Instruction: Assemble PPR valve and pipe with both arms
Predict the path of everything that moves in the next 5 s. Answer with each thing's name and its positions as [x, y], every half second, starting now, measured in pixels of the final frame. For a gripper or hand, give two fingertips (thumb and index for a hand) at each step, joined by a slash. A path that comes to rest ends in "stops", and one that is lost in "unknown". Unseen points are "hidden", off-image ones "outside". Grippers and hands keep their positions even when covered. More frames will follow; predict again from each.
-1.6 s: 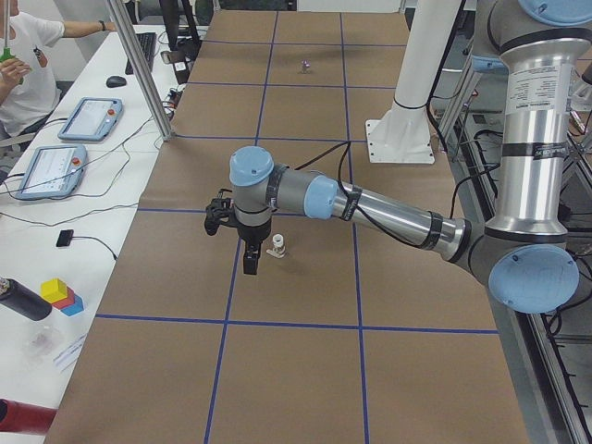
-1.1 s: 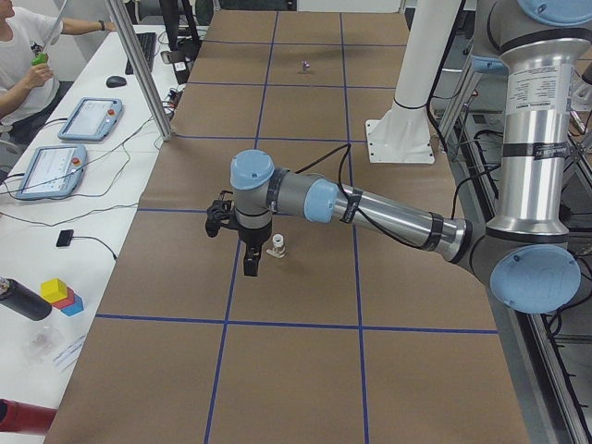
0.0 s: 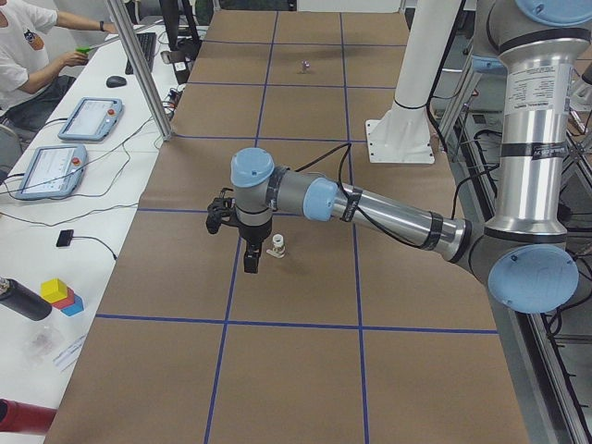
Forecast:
white PPR valve: [278, 246] [278, 246] [278, 246] [278, 246] [278, 246] [278, 246] [278, 246] [278, 244] [279, 242] [280, 241] [266, 181]
hand on the left: [81, 54]/[88, 57] [74, 73]/[79, 77] [67, 91]/[71, 96] [61, 105]/[65, 110] [61, 105]/[65, 110] [60, 101]/[64, 106] [50, 43]/[58, 45] [39, 30]/[42, 31] [27, 19]/[26, 17] [15, 7]/[10, 4] [15, 6]/[9, 4]
hand on the right: [120, 31]/[128, 29] [127, 31]/[135, 27] [134, 30]/[142, 26] [140, 30]/[147, 25] stops
robot's left gripper: [254, 270]/[261, 241] [261, 260]/[269, 234] [267, 245]/[273, 220] [273, 246]/[278, 223] [277, 245]/[282, 222] [274, 247]/[280, 225] [272, 250]/[277, 230] [274, 249]/[278, 231] [276, 246]/[278, 236] [277, 230]/[278, 221] [262, 180]/[263, 172]
robot's right gripper: [291, 11]/[290, 4] [291, 12]/[289, 5] [290, 15]/[289, 9] [290, 18]/[288, 12] [290, 20]/[288, 13] [291, 21]/[289, 14] stops

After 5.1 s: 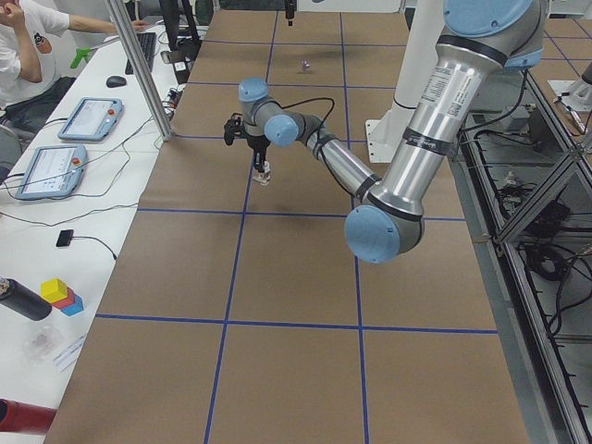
white PPR valve: [264, 173] [266, 145] [267, 134] stops
hand on the left: [15, 6]/[9, 4] [13, 8]/[7, 5] [13, 8]/[6, 6] [13, 8]/[6, 6] [13, 8]/[6, 6] [23, 30]/[19, 29] [40, 65]/[40, 67] [57, 100]/[60, 106] [59, 105]/[63, 110] stops
robot's left gripper: [262, 173]/[263, 165] [264, 130]/[265, 124] [260, 124]/[261, 119] [264, 126]/[264, 121] [267, 126]/[268, 120] [269, 127]/[269, 122] [268, 128]/[269, 118] [265, 123]/[266, 111] [274, 141]/[278, 126] stops
robot's right gripper: [291, 25]/[289, 19] [291, 26]/[288, 19] [291, 26]/[288, 19] [291, 26]/[288, 19] [291, 26]/[288, 20] [291, 27]/[289, 20] [291, 27]/[289, 20] [287, 30]/[286, 24] [291, 49]/[289, 42] [306, 62]/[303, 54] [309, 67]/[305, 59]

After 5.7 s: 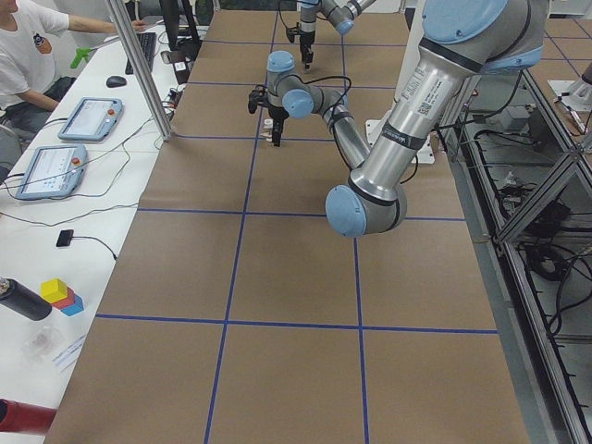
small metal pipe fitting: [305, 67] [305, 66] [297, 71] [286, 78] [275, 86] [268, 98] [264, 107] [264, 110] stops
robot's left gripper: [277, 146]/[281, 130] [278, 146]/[281, 130] [278, 148]/[282, 132] [284, 170]/[290, 152] [281, 191]/[287, 173] stops
robot's right gripper: [308, 68]/[305, 62] [307, 66]/[305, 64] [301, 65]/[299, 63] [284, 75]/[284, 72] [275, 96]/[277, 93] [267, 108]/[269, 105] [268, 113]/[270, 110] stops

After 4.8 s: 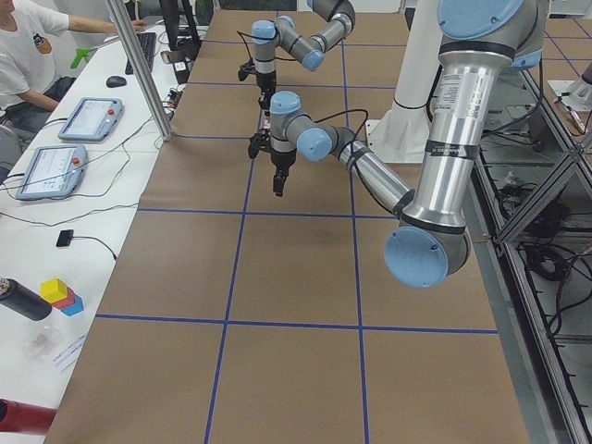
robot's right gripper: [269, 116]/[271, 112] [269, 116]/[271, 112] [268, 116]/[270, 113] [269, 117]/[271, 113] [269, 119]/[271, 115] [269, 119]/[271, 116] [268, 120]/[271, 115] [268, 120]/[271, 115] [268, 120]/[271, 114] [267, 120]/[271, 112] [268, 103]/[273, 95]

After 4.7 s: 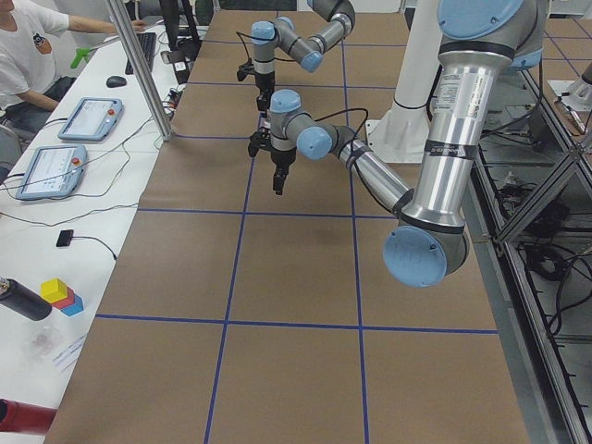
robot's left gripper: [279, 194]/[285, 175] [279, 192]/[285, 174] [279, 194]/[286, 176] [280, 211]/[288, 191] [275, 242]/[286, 219] [272, 260]/[284, 235] [269, 274]/[281, 248] stops
robot's right gripper: [266, 118]/[271, 111] [270, 94]/[276, 85] [273, 69]/[275, 60] [276, 43]/[275, 34] [281, 23]/[280, 14] [286, 17]/[285, 10] stops

